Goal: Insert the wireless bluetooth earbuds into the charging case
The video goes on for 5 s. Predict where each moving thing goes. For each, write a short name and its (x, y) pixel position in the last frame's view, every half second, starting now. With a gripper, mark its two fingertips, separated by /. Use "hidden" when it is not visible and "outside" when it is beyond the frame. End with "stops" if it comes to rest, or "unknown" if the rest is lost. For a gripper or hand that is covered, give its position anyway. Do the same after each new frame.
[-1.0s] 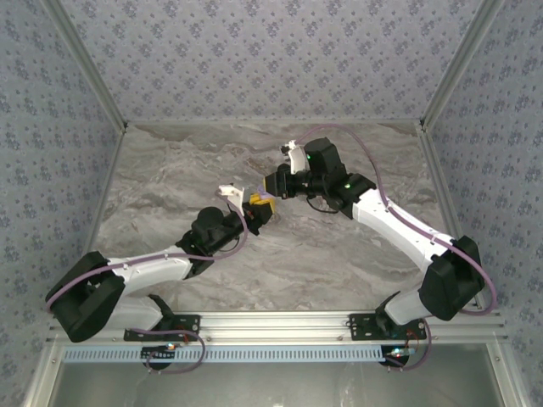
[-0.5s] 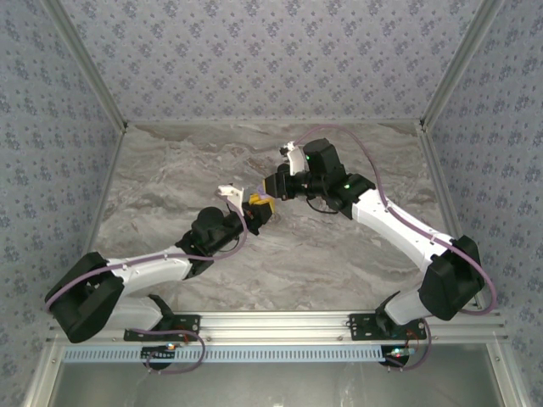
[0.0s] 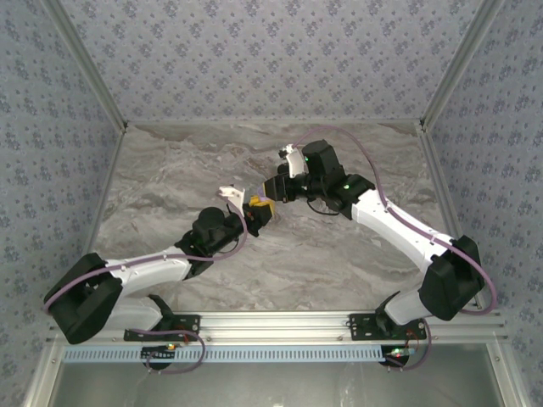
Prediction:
purple earbud charging case: (265, 193) (266, 195) (269, 198) (271, 200) (273, 200) (274, 201) (284, 206) (289, 207) (289, 208) (289, 209) (285, 203)
robot's left gripper: (266, 199)/(271, 201) (266, 200)/(272, 203) (269, 203)/(274, 207) (272, 205)/(277, 210) (273, 205)/(278, 210) (273, 205)/(278, 210) (284, 211)/(287, 217) (289, 211)/(292, 218) (290, 212)/(293, 218) (290, 214)/(292, 218) (284, 204)/(287, 207)
robot's right gripper: (263, 188)/(269, 187) (264, 191)/(273, 188) (273, 190)/(280, 188) (278, 193)/(281, 191) (273, 195)/(278, 193) (288, 186)/(295, 184) (300, 194)/(306, 193) (290, 198)/(294, 197) (291, 198)/(294, 197) (292, 197)/(295, 196) (302, 195)/(309, 194)

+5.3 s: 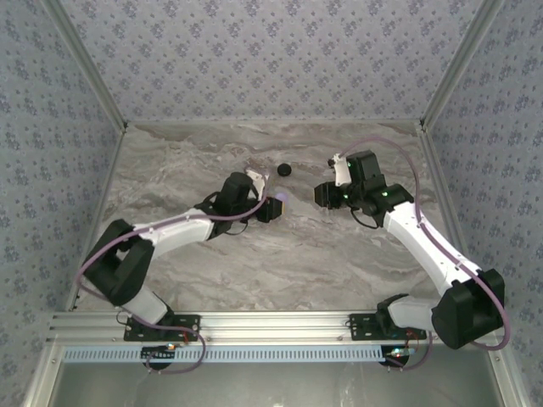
robot's left gripper: (278, 205)/(282, 206) (279, 213)/(284, 212) (281, 210)/(287, 209) (268, 206)/(284, 206) (224, 187)/(243, 188) (176, 195)/(199, 194) (144, 205)/(170, 201) (144, 206)/(174, 201) (157, 198)/(187, 197) (160, 199)/(189, 199) (155, 194)/(184, 192)
robot's right gripper: (316, 194)/(324, 193) (318, 202)/(326, 202) (319, 203)/(327, 203) (321, 203)/(333, 203) (346, 200)/(362, 200) (374, 198)/(393, 201) (387, 199)/(408, 205) (379, 198)/(406, 205) (371, 193)/(398, 197) (362, 198)/(390, 200) (361, 196)/(390, 197)

